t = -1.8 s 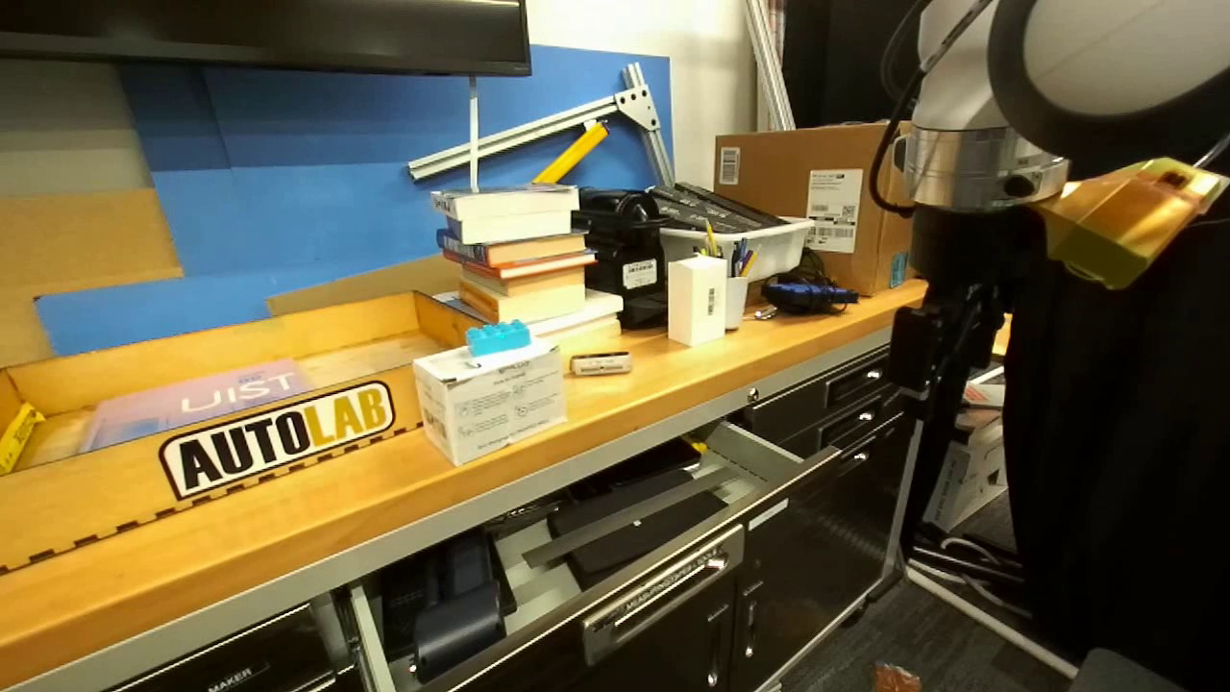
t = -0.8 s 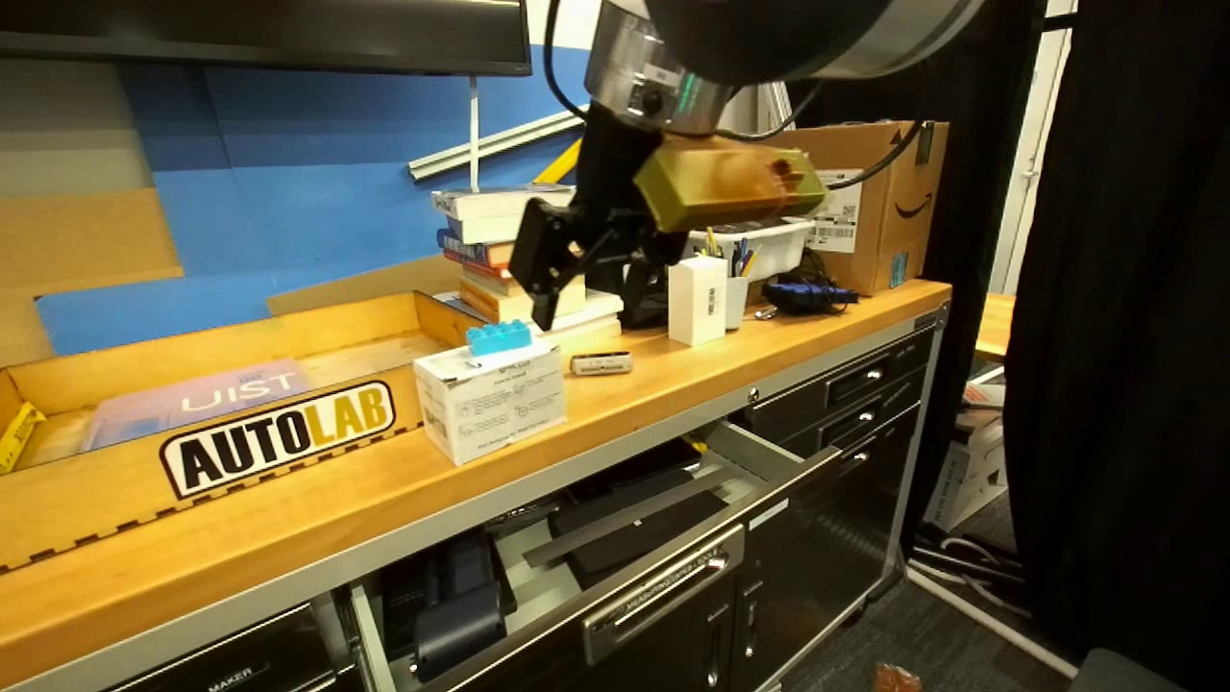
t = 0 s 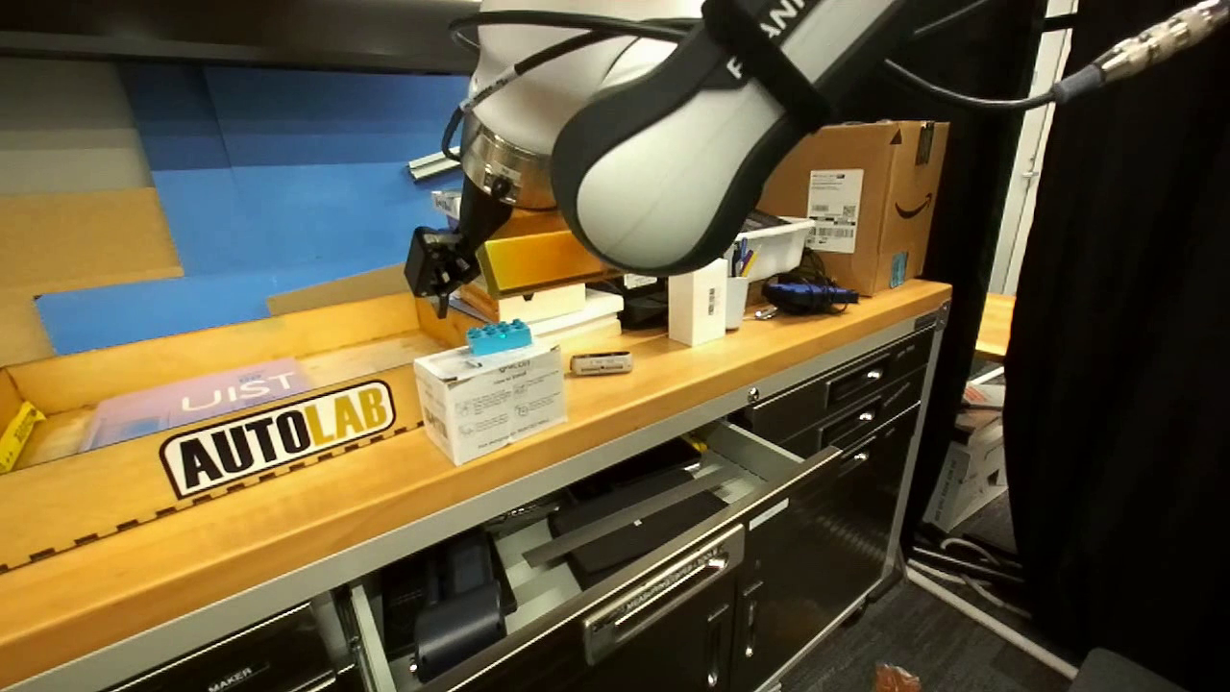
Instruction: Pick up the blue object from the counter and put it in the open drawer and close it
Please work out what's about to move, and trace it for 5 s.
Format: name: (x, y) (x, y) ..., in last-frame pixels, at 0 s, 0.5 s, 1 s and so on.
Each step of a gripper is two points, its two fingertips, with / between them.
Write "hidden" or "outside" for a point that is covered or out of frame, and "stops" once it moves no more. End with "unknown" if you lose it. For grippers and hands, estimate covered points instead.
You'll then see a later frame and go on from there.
blue toy brick: (498, 338) (498, 338) (498, 338) (502, 338) (506, 336) (512, 336) (521, 333) (623, 332) (638, 394) (645, 458) (637, 493)
gripper: (520, 294)/(440, 311) (512, 312)/(438, 338) (517, 317)/(446, 345) (522, 309)/(451, 336) (532, 306)/(462, 330) (536, 313)/(478, 333) (544, 318)/(491, 334) (641, 322)/(587, 342) (675, 364)/(623, 390) (659, 439)/(609, 469) (651, 467)/(602, 496)

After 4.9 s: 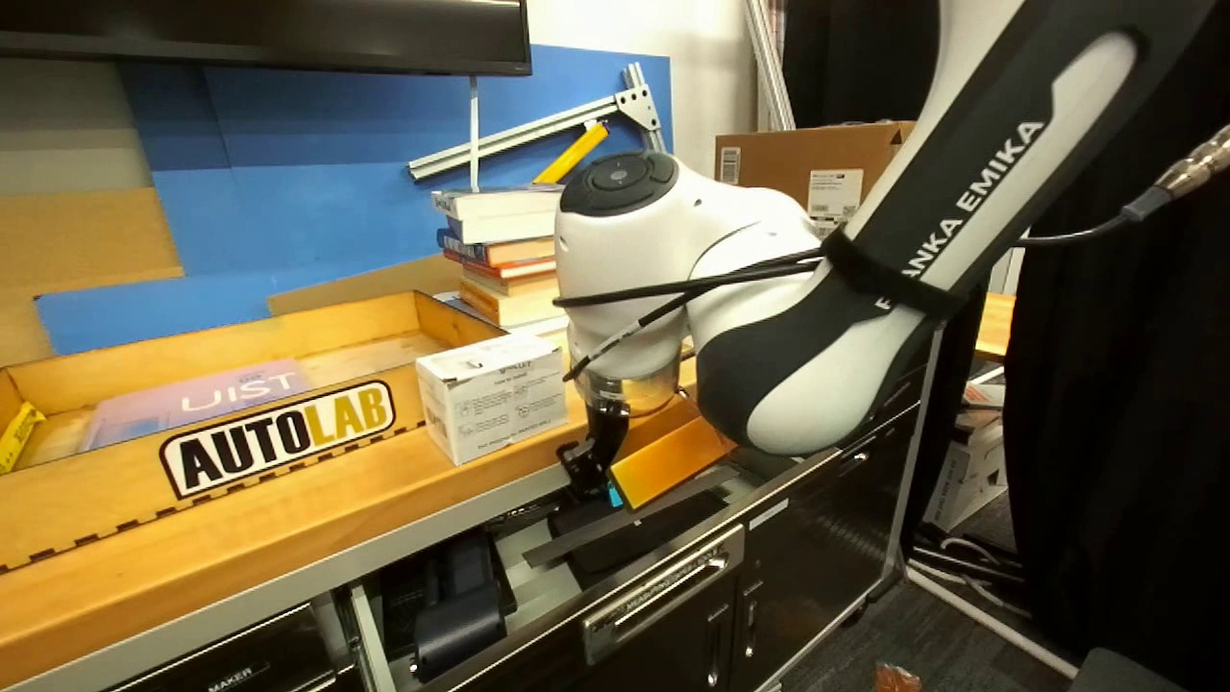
blue toy brick: (638, 488) (629, 521) (629, 523) (634, 527) (634, 527) (634, 527) (612, 506) hidden hidden hidden hidden
black drawer with metal handle: (603, 554) (603, 554) (604, 554) (609, 557) (609, 557) (609, 557) (587, 548) (559, 537) (547, 532) stops
gripper: (652, 465)/(603, 494) (649, 471)/(583, 507) (697, 478)/(632, 521) (766, 512)/(705, 562) (804, 495)/(750, 544) (782, 557)/(725, 607) (726, 558)/(663, 602) (663, 526)/(599, 563) (637, 514)/(573, 548) (652, 512)/(587, 546) (686, 460)/(615, 493)

